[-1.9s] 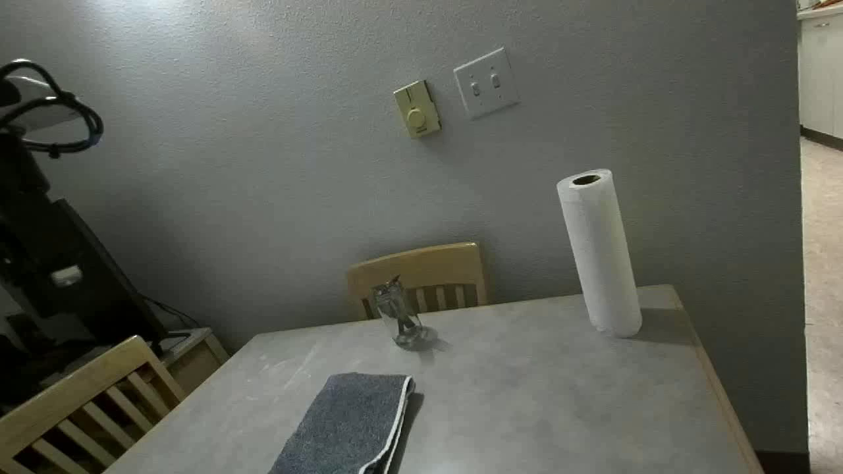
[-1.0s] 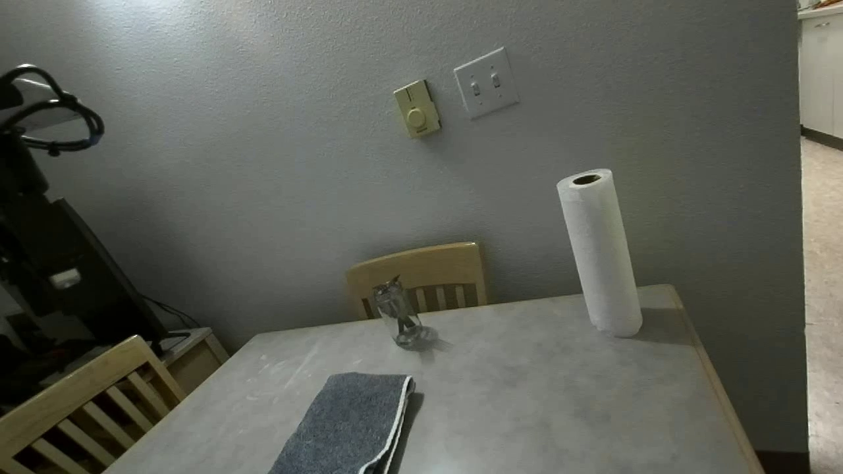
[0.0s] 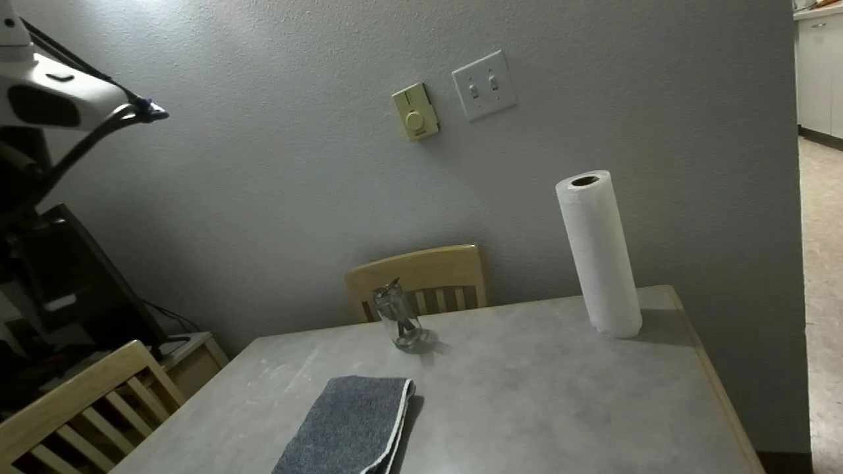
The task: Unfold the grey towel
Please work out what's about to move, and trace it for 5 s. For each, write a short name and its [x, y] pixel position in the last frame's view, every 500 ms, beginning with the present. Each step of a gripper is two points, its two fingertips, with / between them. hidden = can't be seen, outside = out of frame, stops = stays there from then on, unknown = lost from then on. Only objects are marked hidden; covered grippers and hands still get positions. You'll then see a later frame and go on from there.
black robot gripper: [57, 329]/[104, 317] [121, 364]/[163, 348] [192, 445]/[233, 408] [204, 456]/[246, 430] [216, 467]/[258, 452] [238, 473]/[278, 470] [259, 473]/[294, 473] [298, 473]/[341, 473] [341, 473]/[406, 473] [353, 473]/[426, 473] [333, 473]/[404, 473]

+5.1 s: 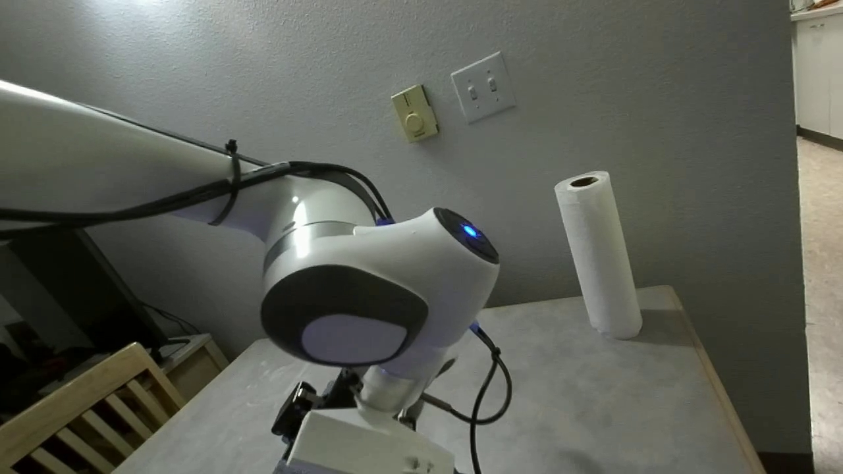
black robot gripper: [331, 473]/[400, 473] [335, 473]/[398, 473] [346, 473]/[408, 473] [357, 473]/[416, 473] [364, 473]/[415, 473] [367, 473]/[410, 473] [369, 473]/[398, 473] [372, 473]/[381, 473] [372, 469]/[378, 470] [362, 442]/[369, 445] [326, 390]/[332, 392]

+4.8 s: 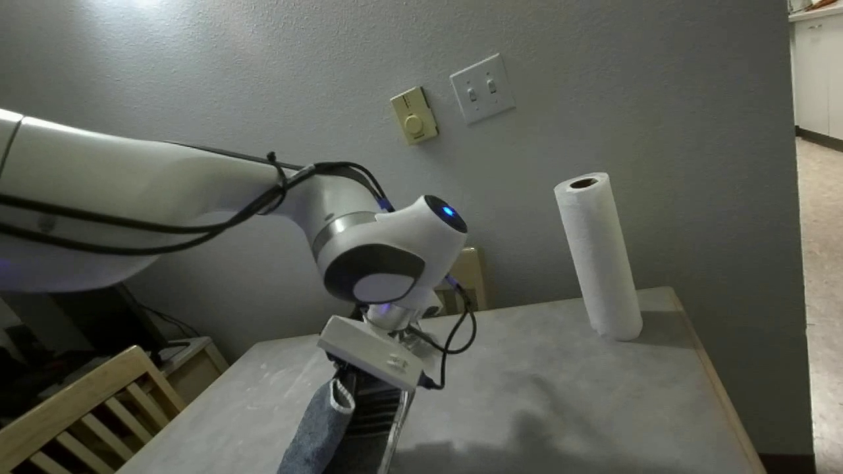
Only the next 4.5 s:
grey striped towel: [344, 429] [330, 422] [319, 423] [310, 425] [304, 427] [296, 436] [296, 442] [299, 444] [304, 444] [309, 444]
black robot gripper: [342, 400]/[349, 403] [301, 374]/[307, 375] [282, 380]/[288, 379] [266, 387]/[272, 384] [253, 391]/[259, 388] [225, 411]/[232, 408] [211, 431]/[217, 428] [205, 424]/[220, 424] [199, 399]/[228, 403] [194, 374]/[236, 383]

